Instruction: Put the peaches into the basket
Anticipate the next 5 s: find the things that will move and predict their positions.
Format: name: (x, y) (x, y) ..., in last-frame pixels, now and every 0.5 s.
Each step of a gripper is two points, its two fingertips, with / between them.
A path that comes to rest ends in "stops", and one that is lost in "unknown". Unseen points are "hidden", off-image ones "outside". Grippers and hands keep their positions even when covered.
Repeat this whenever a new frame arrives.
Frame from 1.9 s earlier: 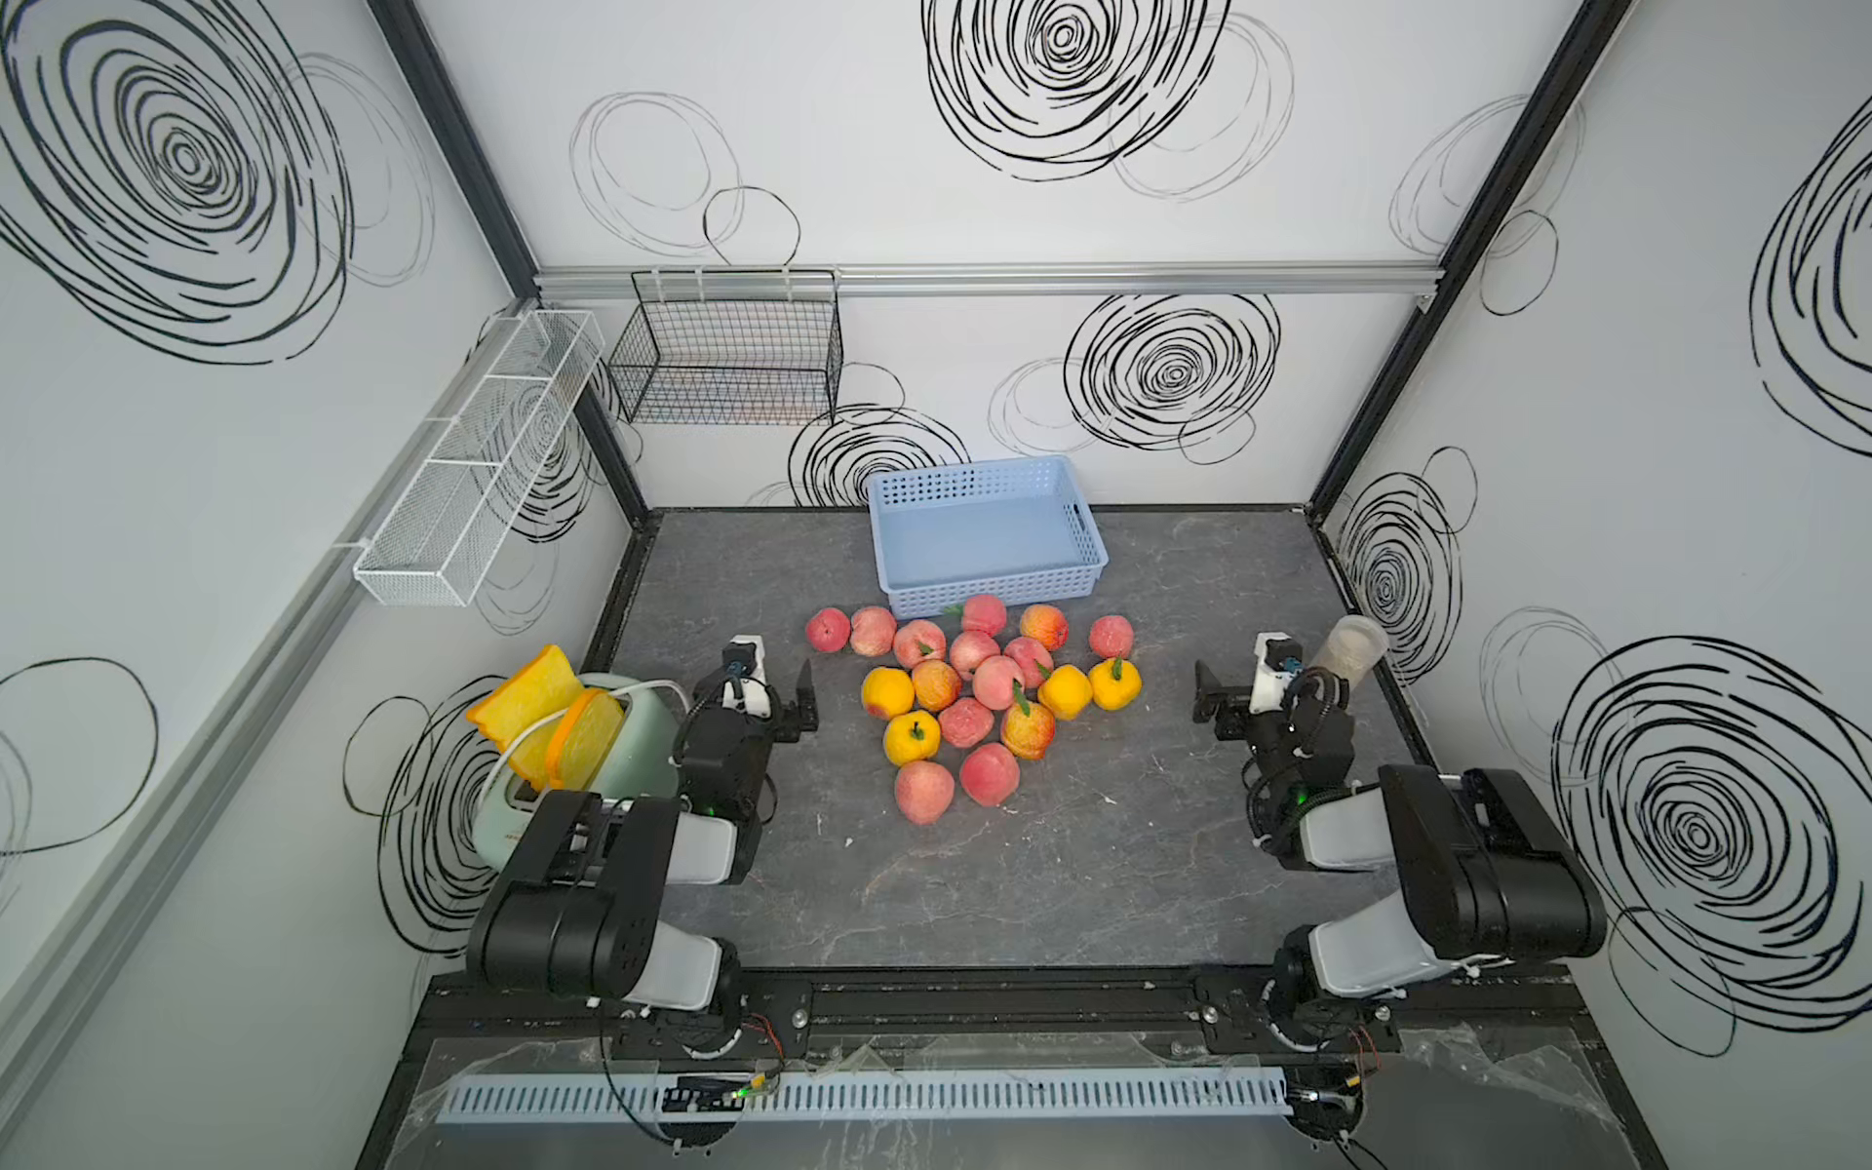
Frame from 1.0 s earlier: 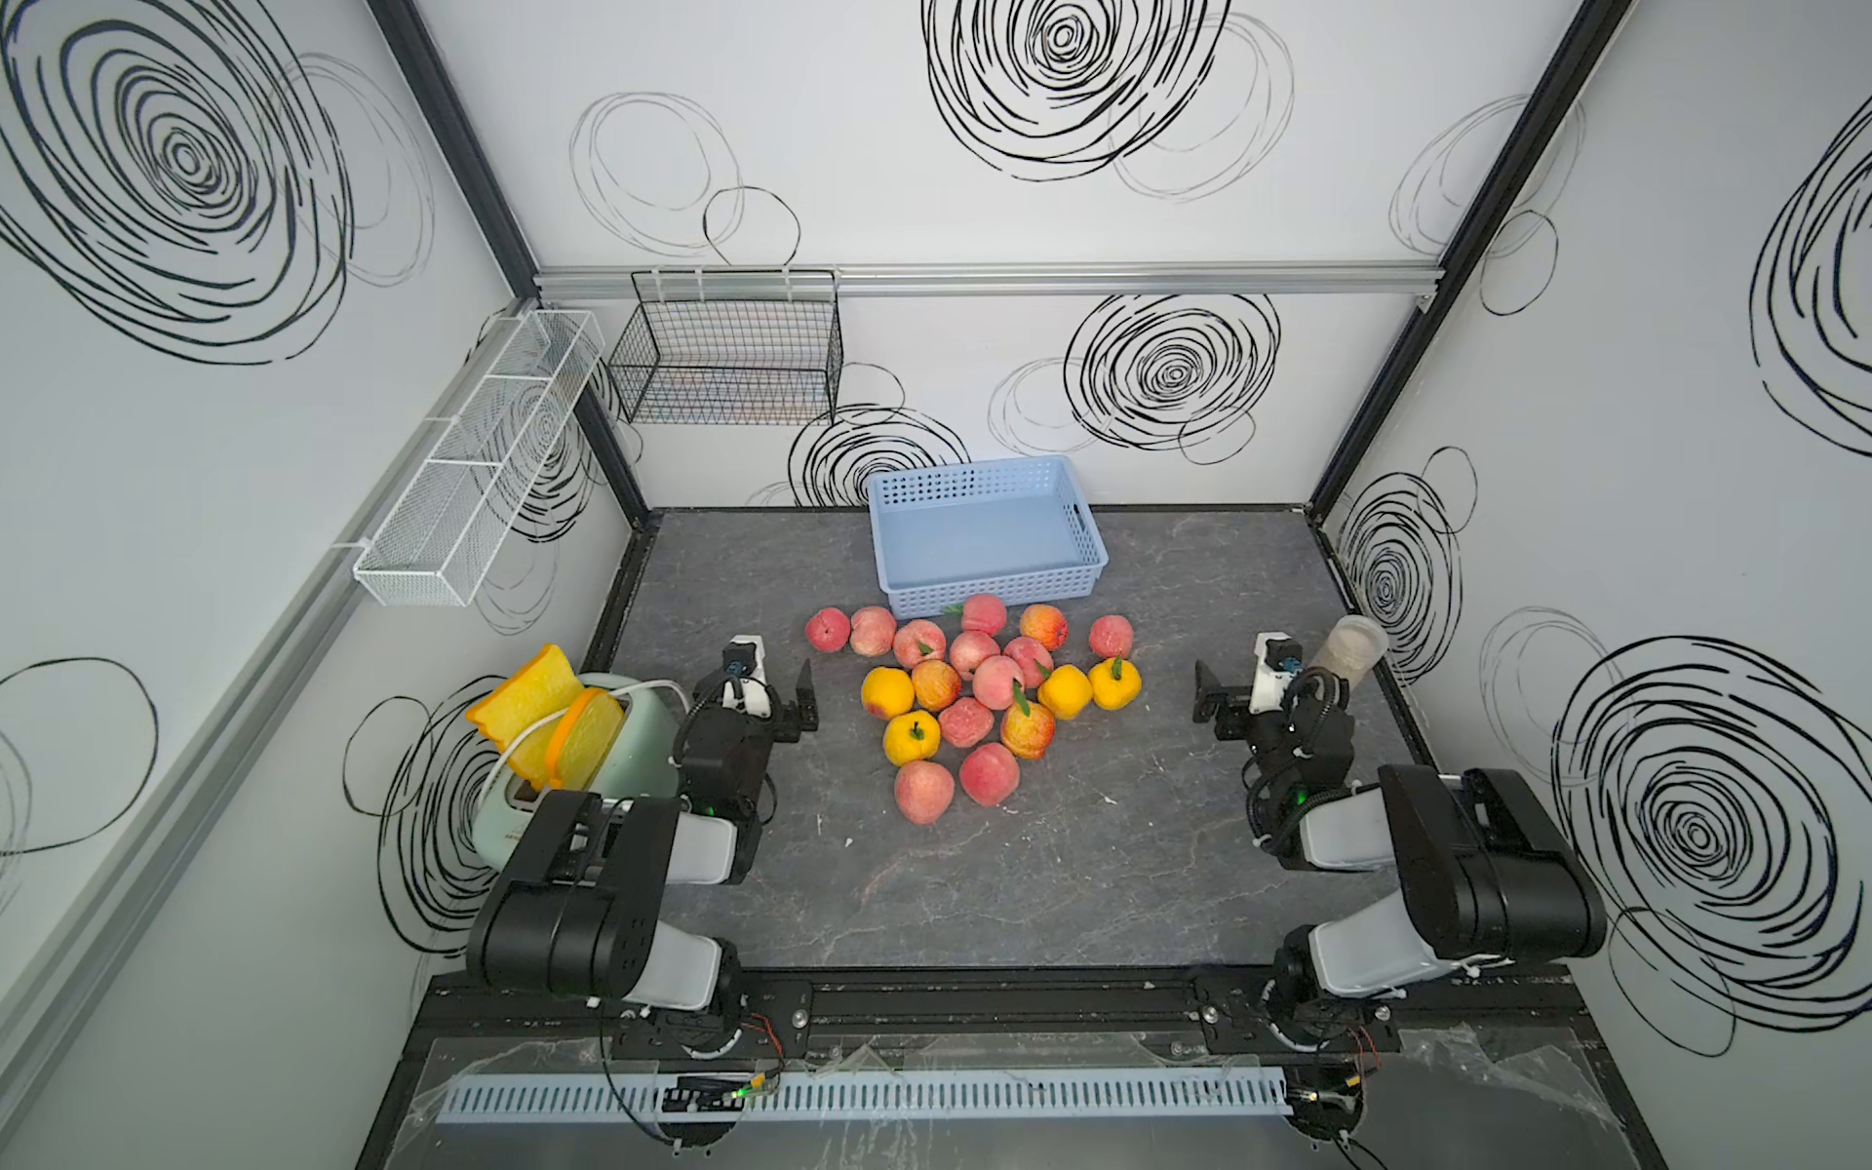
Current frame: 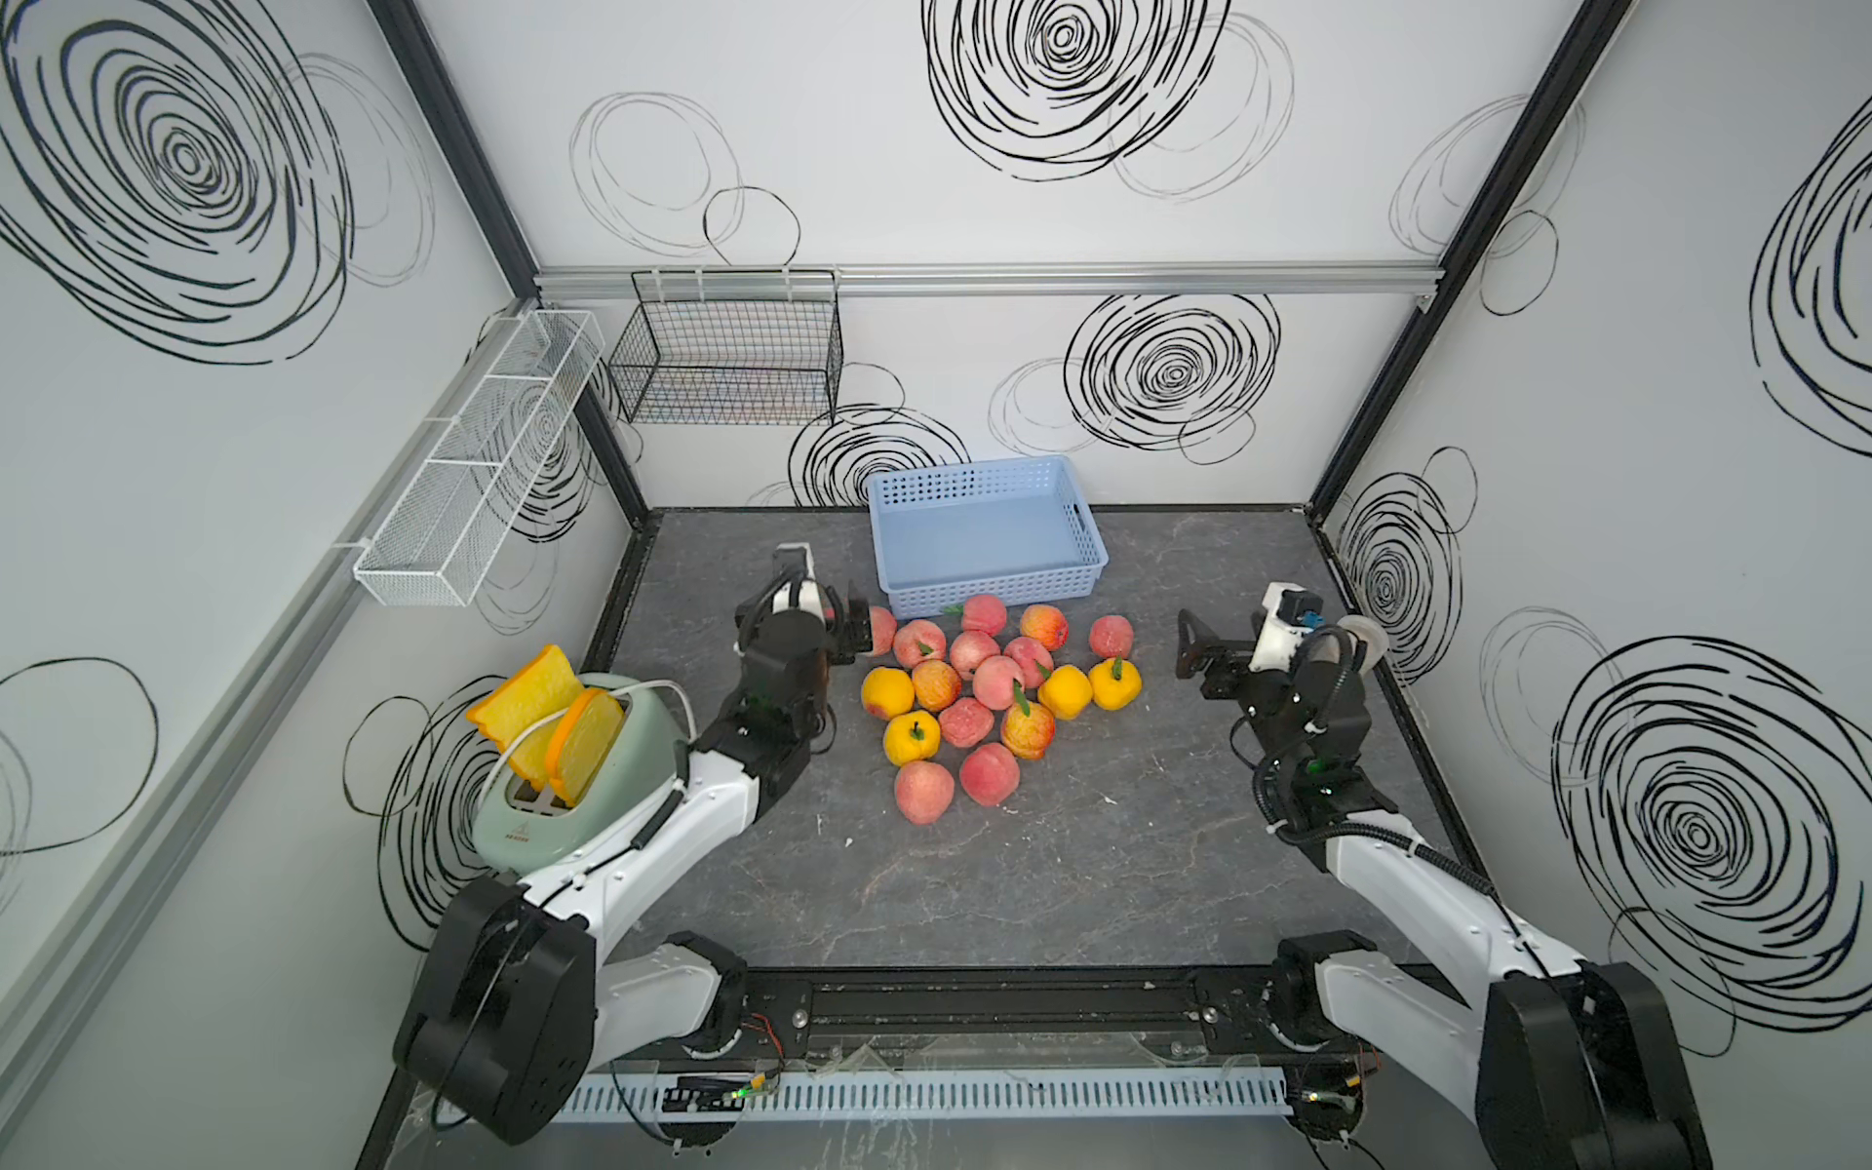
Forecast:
blue plastic basket: (986, 535) (986, 535) (986, 535) (986, 535) (986, 537) (989, 547) (992, 558) (988, 568) stops
left gripper: (796, 597)/(863, 603) (845, 526)/(883, 524) (864, 515)/(899, 509) (873, 520)/(903, 509) (880, 536)/(897, 528) (877, 542)/(893, 537) (875, 549)/(889, 546) (870, 561)/(885, 557) (864, 570)/(881, 565) (857, 576)/(882, 569) (867, 561)/(903, 553)
right gripper: (1182, 614)/(1240, 617) (1179, 591)/(1217, 600) (1163, 576)/(1198, 581) (1154, 574)/(1189, 576) (1147, 579)/(1182, 576) (1147, 579)/(1182, 576) (1147, 579)/(1182, 576) (1144, 582)/(1179, 578) (1130, 598)/(1165, 589) stops

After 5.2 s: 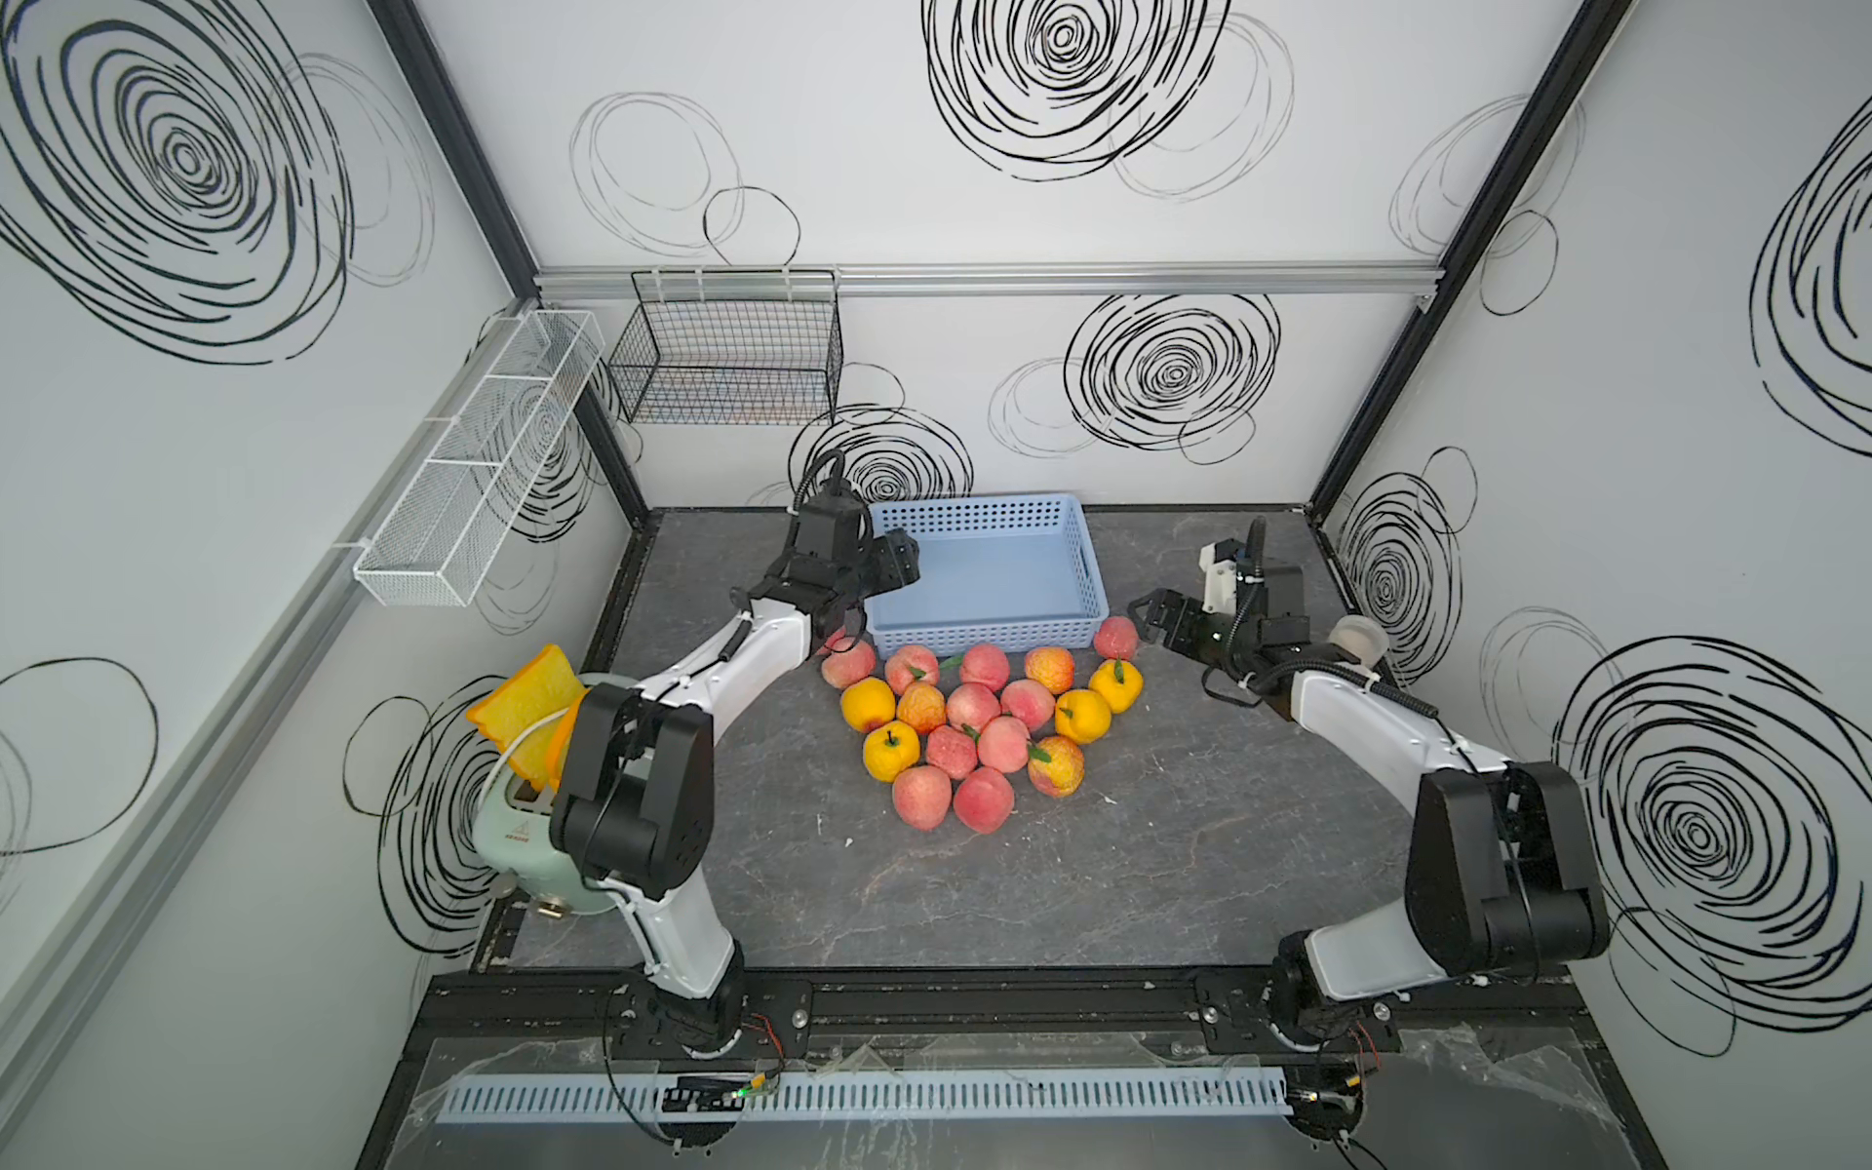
yellow peach with leaf: (1114, 684) (1114, 684) (1118, 686) (1121, 687) (1126, 678) (1116, 639) (1082, 576) hidden hidden hidden hidden
left gripper: (878, 550)/(916, 541) (939, 641)/(965, 608) (957, 703)/(991, 672) (968, 740)/(1006, 711) (966, 735)/(1004, 705) (960, 724)/(998, 691) (954, 714)/(992, 679) stops
right gripper: (1129, 611)/(1164, 597) (1132, 638)/(1164, 617) (1114, 671)/(1142, 643) (1103, 689)/(1129, 659) (1105, 678)/(1131, 652) (1091, 639)/(1116, 613) (1047, 576)/(1068, 550) (1030, 598)/(1043, 571) (1030, 603)/(1038, 575) (1028, 608)/(1033, 574) (1033, 594)/(1037, 553)

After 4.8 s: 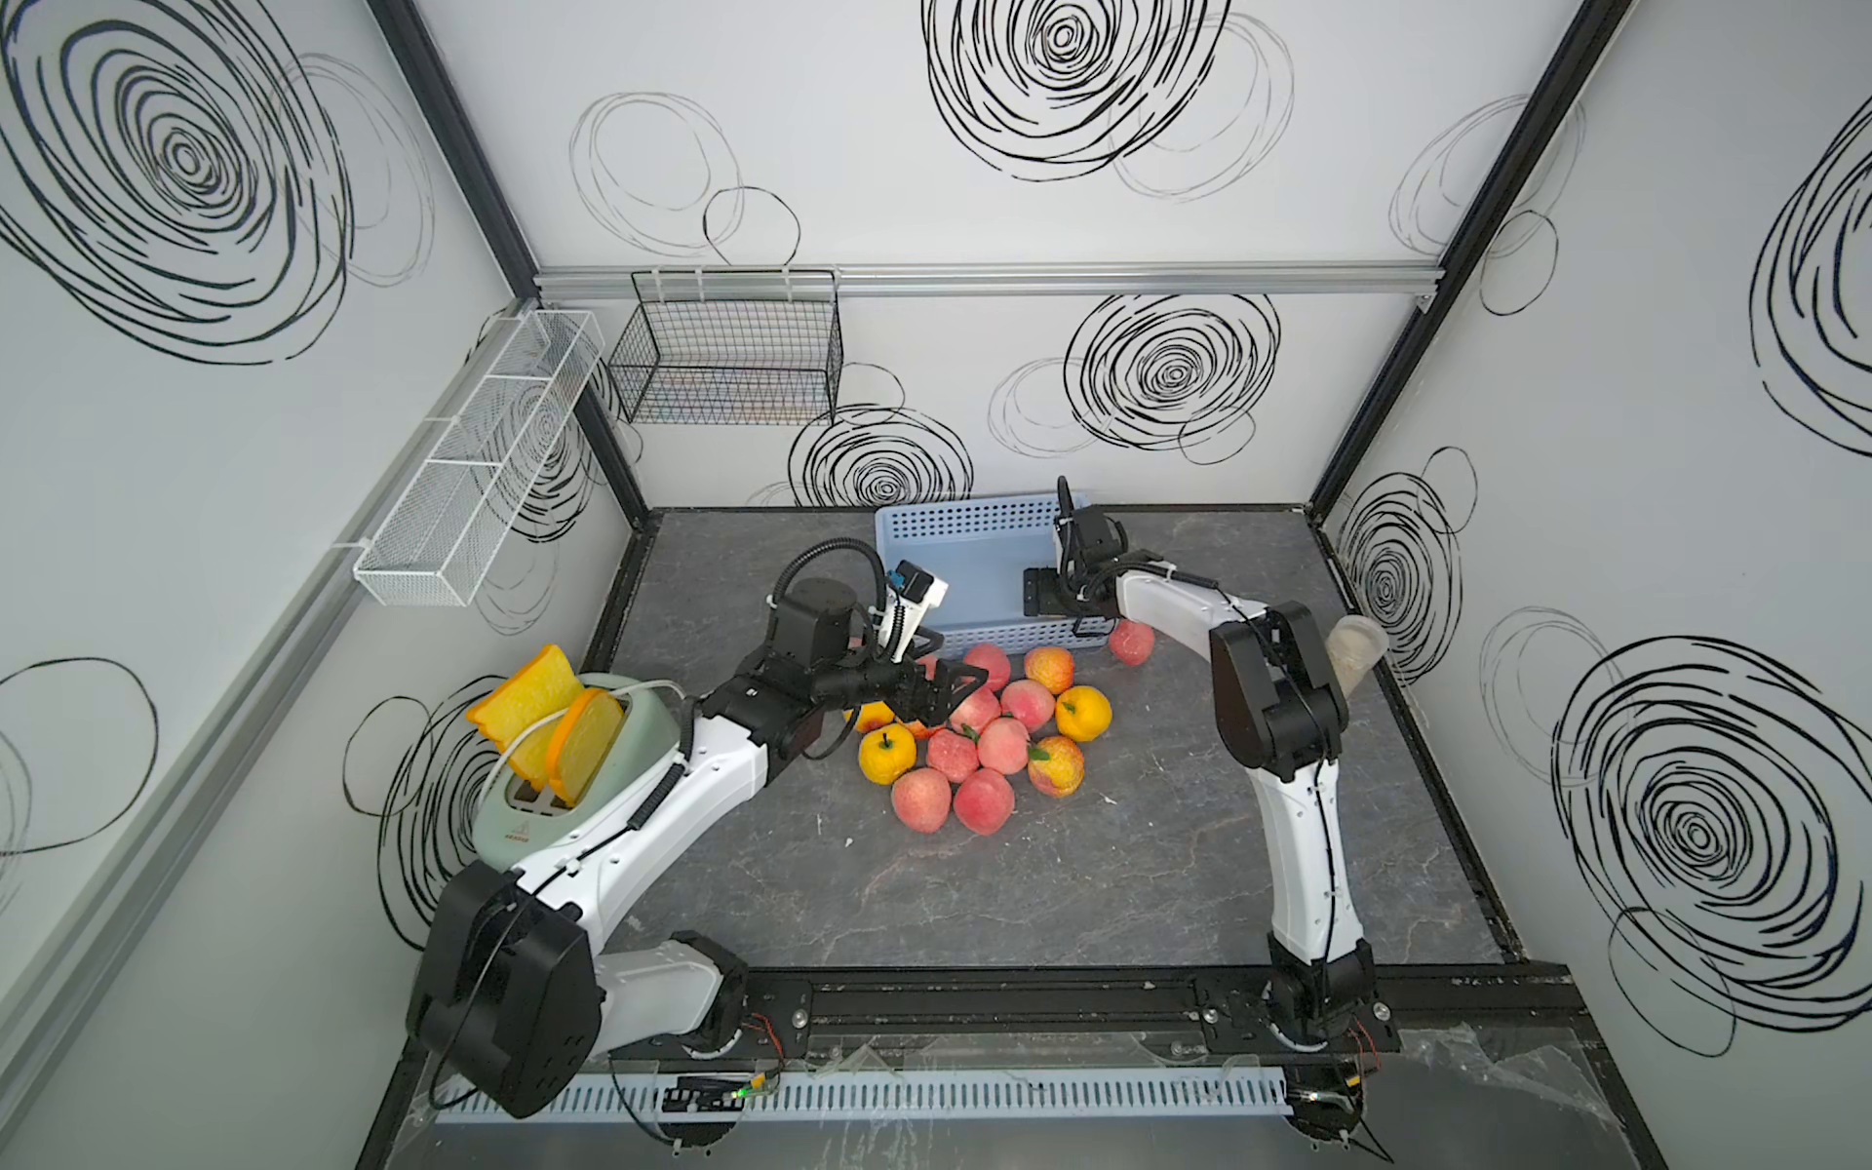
red-pink peach: hidden hidden hidden hidden (822, 635) (822, 635) (822, 635) (820, 630) hidden (942, 582) hidden
left gripper: (951, 711)/(989, 676) (939, 699)/(974, 661) (913, 676)/(942, 638) (860, 644)/(883, 615) (815, 624)/(849, 601) (807, 626)/(851, 608) (807, 635)/(845, 623) (805, 630)/(840, 618) (844, 587)/(879, 570) (910, 586)/(945, 568) (942, 603)/(980, 591)
right gripper: (1027, 611)/(1030, 570) (1041, 567)/(1047, 526) (1082, 673)/(1073, 635) (1055, 752)/(1042, 710) (1040, 802)/(1016, 761) (1035, 807)/(1009, 766) (1035, 807)/(1009, 766) (1038, 800)/(1012, 757) (1045, 787)/(1019, 741) (1054, 779)/(1032, 730) (1056, 778)/(1035, 728)

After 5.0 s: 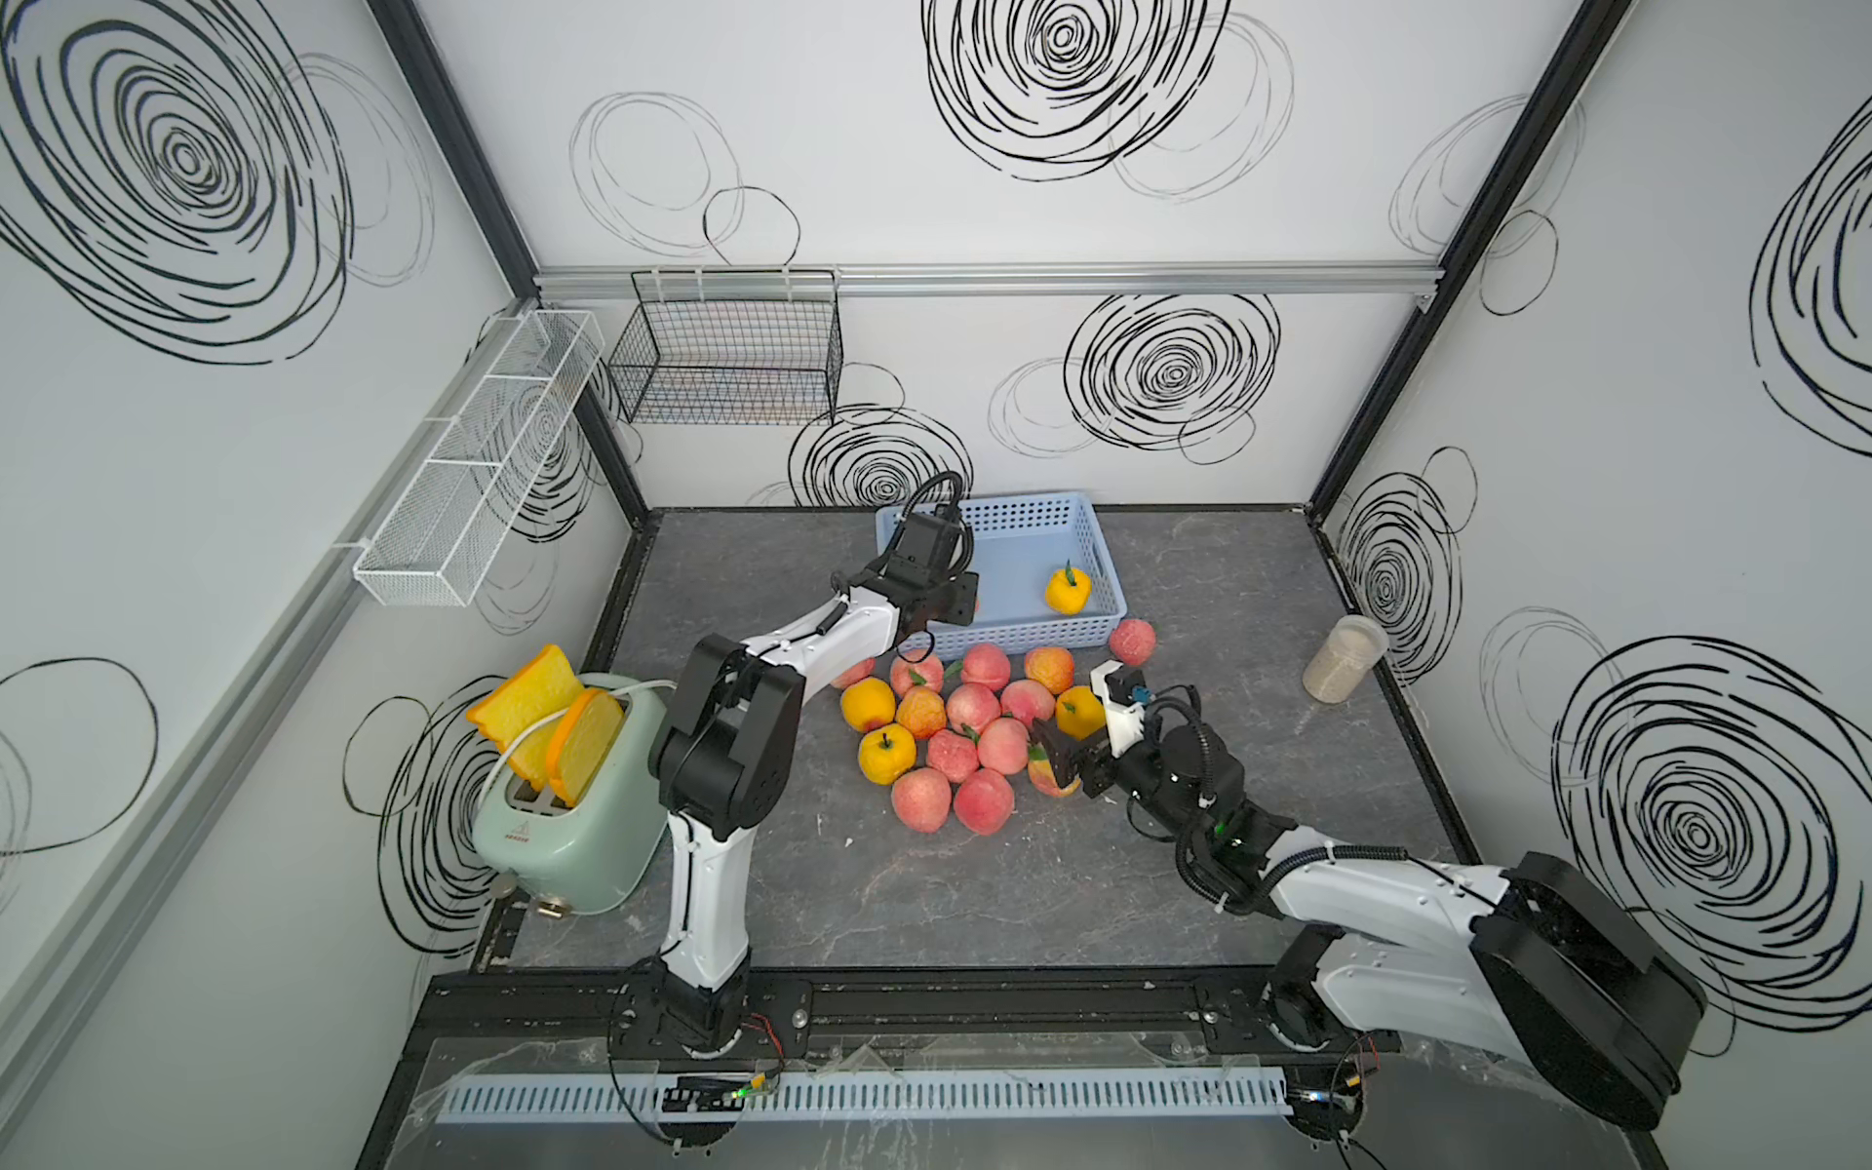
left gripper: (942, 603)/(980, 591) (954, 608)/(986, 594) (948, 608)/(994, 591) (951, 597)/(996, 578) (958, 607)/(994, 578) (971, 674)/(1006, 636) (980, 728)/(1021, 691) stops
right gripper: (1056, 778)/(1035, 728) (1056, 778)/(1035, 728) (1059, 775)/(1038, 722) (1059, 773)/(1040, 721) (1066, 765)/(1050, 712) (1111, 718)/(1104, 671) (1156, 673)/(1164, 639) (1141, 656)/(1162, 623) (1131, 644)/(1160, 614) stops

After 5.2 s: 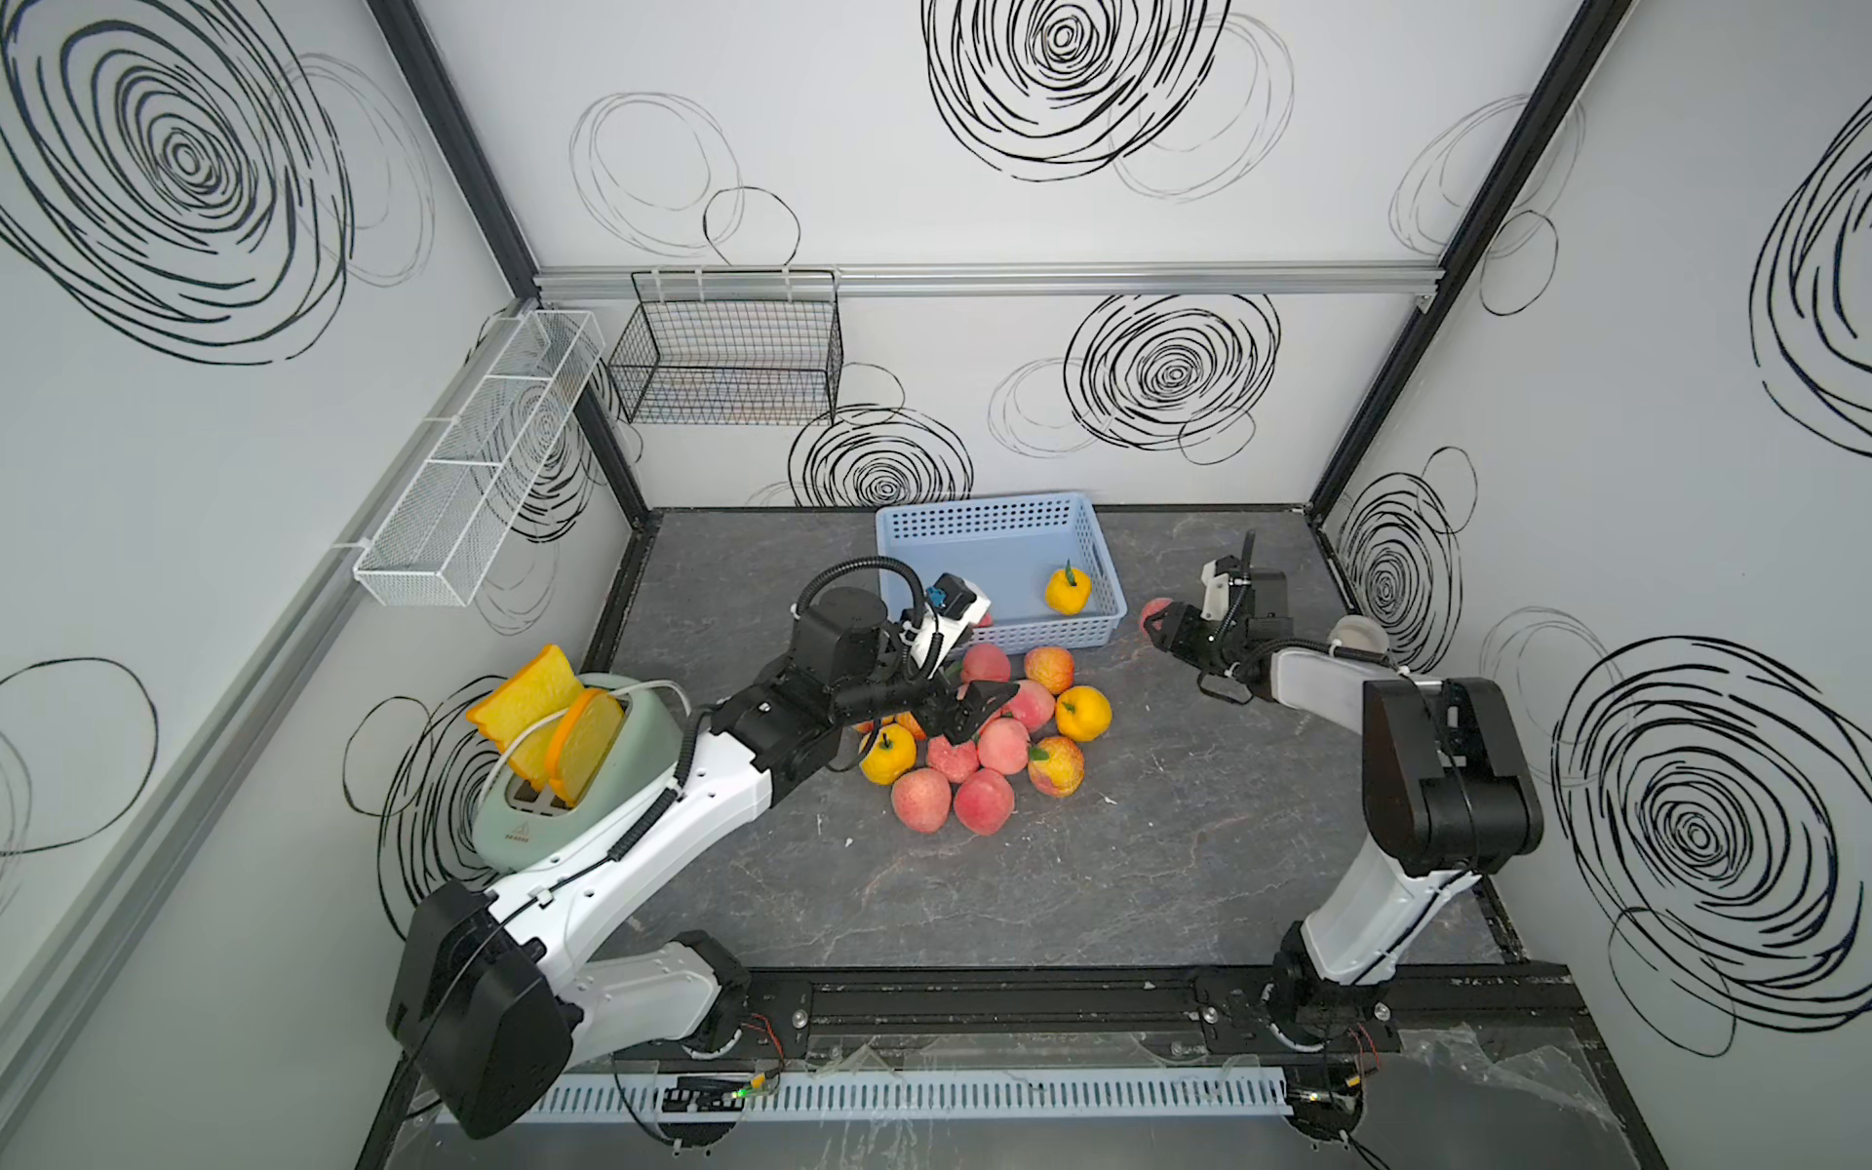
pink peach: (1161, 620) (1110, 599) (1028, 590) (1011, 594) stops
left gripper: (977, 728)/(1021, 693) (975, 724)/(1018, 686) (972, 718)/(1013, 680) (965, 706)/(1003, 668) (951, 689)/(985, 651) (915, 662)/(944, 622) (901, 669)/(927, 634) (886, 677)/(911, 642) (876, 688)/(900, 653) stops
right gripper: (1147, 629)/(1176, 603) (1097, 613)/(1123, 588) (1019, 607)/(1040, 578) (999, 610)/(1018, 579) (997, 617)/(1012, 583) (1019, 648)/(1021, 607) (1067, 742)/(1054, 698) (1051, 769)/(1031, 723) (1038, 790)/(1012, 742) stops

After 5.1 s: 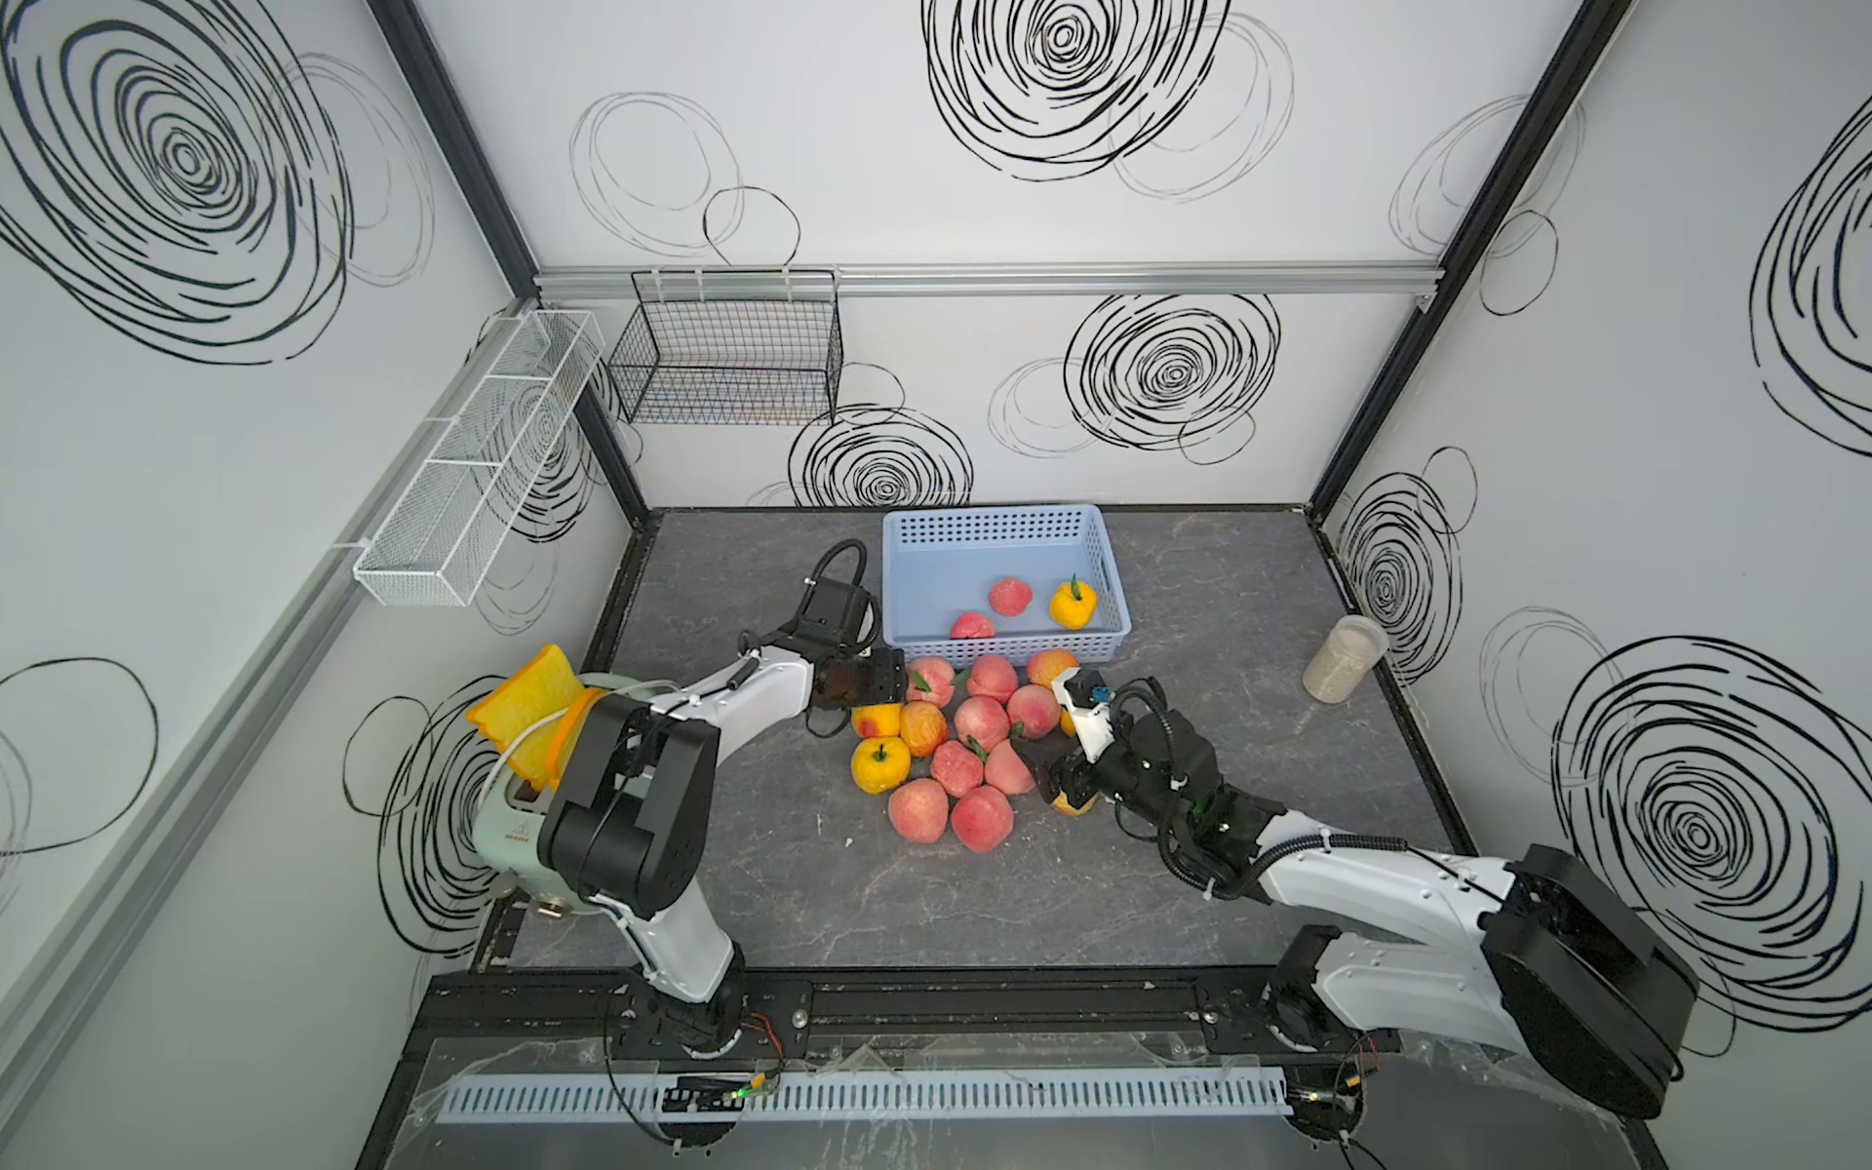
yellow-orange peach: (878, 714) (875, 714) (868, 721) (864, 726) (861, 730) (858, 727) (869, 688) (898, 611) (924, 575) (927, 583) (927, 591)
left gripper: (883, 699)/(907, 664) (876, 699)/(902, 664) (858, 711)/(894, 680) (849, 719)/(889, 694) (842, 726)/(885, 706) (838, 724)/(882, 708) (851, 686)/(894, 670) (886, 611)/(927, 591) (910, 575)/(951, 557) (911, 584)/(954, 570) (910, 594)/(954, 582)

